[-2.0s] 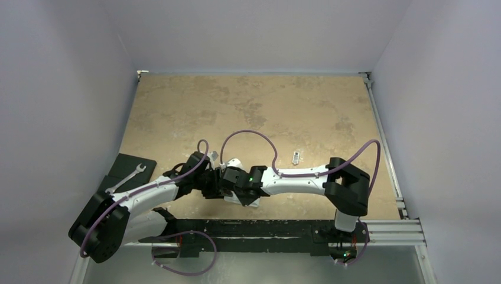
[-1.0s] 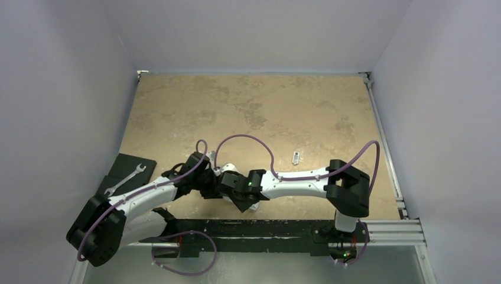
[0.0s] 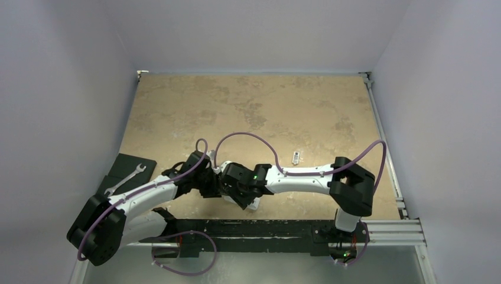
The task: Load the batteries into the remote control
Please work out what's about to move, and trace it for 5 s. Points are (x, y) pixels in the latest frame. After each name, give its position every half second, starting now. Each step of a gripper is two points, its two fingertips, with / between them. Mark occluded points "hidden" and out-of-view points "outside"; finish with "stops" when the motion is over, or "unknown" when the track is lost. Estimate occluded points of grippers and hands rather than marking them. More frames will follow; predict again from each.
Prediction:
robot's right gripper: (240, 205)/(246, 198) (242, 206)/(248, 199) (243, 205)/(247, 201) (243, 205)/(246, 201) (241, 207)/(248, 198) (239, 199)/(249, 190) (249, 187)/(256, 182) (244, 190)/(252, 184) stops

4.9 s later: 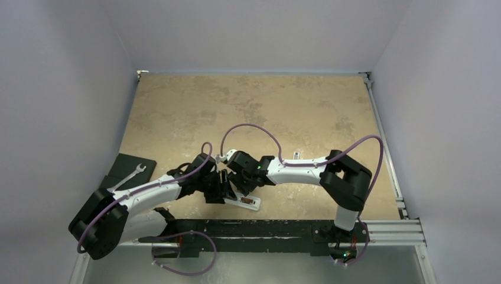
white remote control: (243, 201) (244, 201) (244, 201) (246, 201) (253, 201) (259, 201) (260, 201) (260, 202) (260, 202) (260, 202) hidden
copper and black battery: (247, 201) (248, 201) (249, 201) (250, 201) (255, 203) (259, 205) (258, 205) (258, 205) (258, 205) hidden hidden
robot's left gripper: (227, 201)/(236, 198) (227, 201)/(236, 198) (228, 201)/(237, 198) (230, 199)/(239, 196) (239, 191)/(249, 188) (260, 185)/(270, 183) (276, 183)/(286, 183) (264, 173)/(275, 174) (247, 177)/(259, 179) (249, 202)/(260, 204) (263, 218)/(272, 223)
robot's right gripper: (242, 191)/(249, 184) (242, 190)/(245, 187) (244, 188)/(244, 188) (250, 183)/(250, 183) (261, 188)/(261, 188) (269, 191)/(269, 191) (273, 194)/(273, 194) (274, 195)/(274, 195) (275, 199)/(275, 199) (277, 196)/(277, 196) (282, 189)/(282, 189)

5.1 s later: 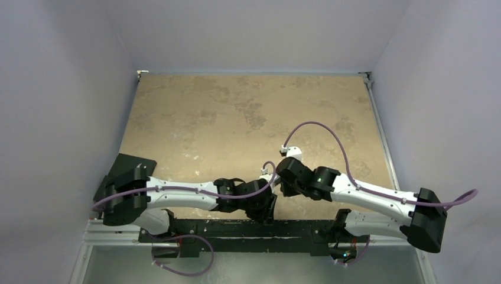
dark green battery: hidden hidden hidden hidden hidden hidden hidden (267, 183) (259, 184) (251, 188) (249, 190)
robot's left gripper: (268, 219)/(273, 222) (270, 218)/(270, 218) (266, 214)/(266, 214) (265, 210)/(265, 210) (256, 205)/(256, 205) (250, 202)/(251, 203) (239, 193)/(247, 195) (231, 187)/(245, 189) (228, 189)/(242, 189) stops
robot's right gripper: (283, 188)/(283, 188) (284, 187)/(284, 187) (284, 187)/(284, 187) (284, 188)/(284, 188) (282, 188)/(282, 188) (279, 188)/(279, 188) (276, 185)/(276, 185) (269, 186)/(269, 186) (264, 186)/(264, 186) (260, 195)/(260, 195) (261, 199)/(261, 198)

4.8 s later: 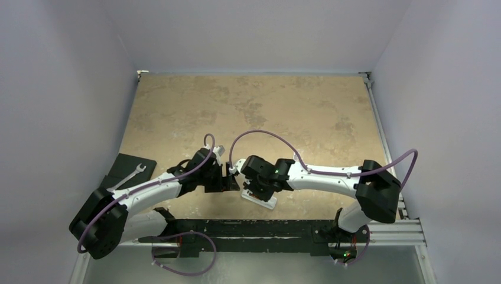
robot's left gripper: (225, 189)/(239, 188) (225, 189)/(239, 188) (225, 190)/(238, 188) (225, 190)/(238, 189) (225, 190)/(238, 189) (226, 190)/(239, 189) (232, 189)/(244, 188) (238, 186)/(249, 185) (244, 189)/(254, 189) (245, 191)/(255, 192) (243, 194)/(252, 194)
robot's right gripper: (260, 197)/(261, 196) (260, 201)/(261, 198) (259, 201)/(261, 197) (258, 200)/(261, 197) (255, 197)/(256, 195) (254, 189)/(257, 186) (263, 193)/(268, 190) (263, 196)/(268, 195) (261, 196)/(266, 196) stops

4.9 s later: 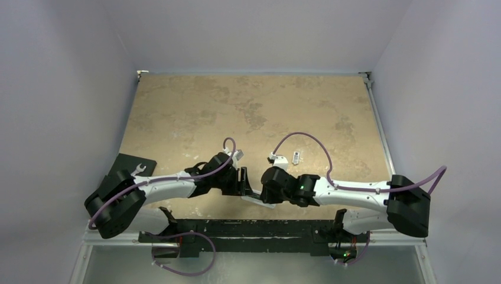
robot's left gripper: (243, 194)/(253, 194) (243, 195)/(252, 195) (244, 196)/(253, 197) (244, 197)/(254, 197) (244, 197)/(254, 197) (244, 197)/(254, 197) (243, 197)/(253, 197) (239, 197)/(249, 197) (235, 190)/(247, 191) (230, 187)/(243, 188) (229, 187)/(242, 188)
robot's right gripper: (261, 197)/(265, 197) (260, 197)/(263, 197) (260, 198)/(262, 198) (259, 199)/(261, 199) (259, 198)/(260, 198) (257, 195)/(257, 195) (256, 195)/(257, 194) (258, 186)/(263, 185) (271, 172)/(282, 170) (283, 158)/(301, 158) (290, 155)/(306, 157)

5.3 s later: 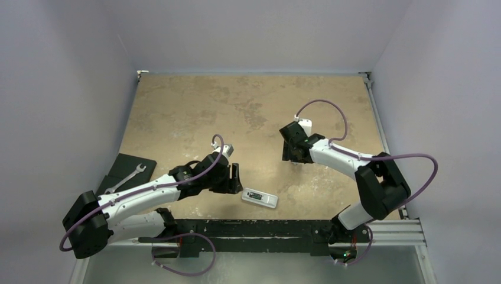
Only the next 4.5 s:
small white battery cover: (296, 158) hidden hidden hidden hidden hidden hidden hidden (280, 173) (278, 177)
robot's left gripper: (229, 187)/(242, 188) (229, 187)/(242, 188) (229, 187)/(242, 188) (229, 187)/(242, 189) (229, 187)/(242, 189) (231, 185)/(244, 187) (240, 178)/(252, 181) (248, 183)/(258, 185) (253, 188)/(258, 189) (253, 190)/(257, 191)
robot's right gripper: (289, 157)/(303, 158) (289, 158)/(302, 160) (289, 158)/(300, 160) (290, 159)/(298, 161) (291, 160)/(297, 161) (292, 159)/(297, 160) (289, 167)/(294, 168) (283, 173)/(288, 174) (278, 179)/(282, 180) (277, 182)/(282, 182)

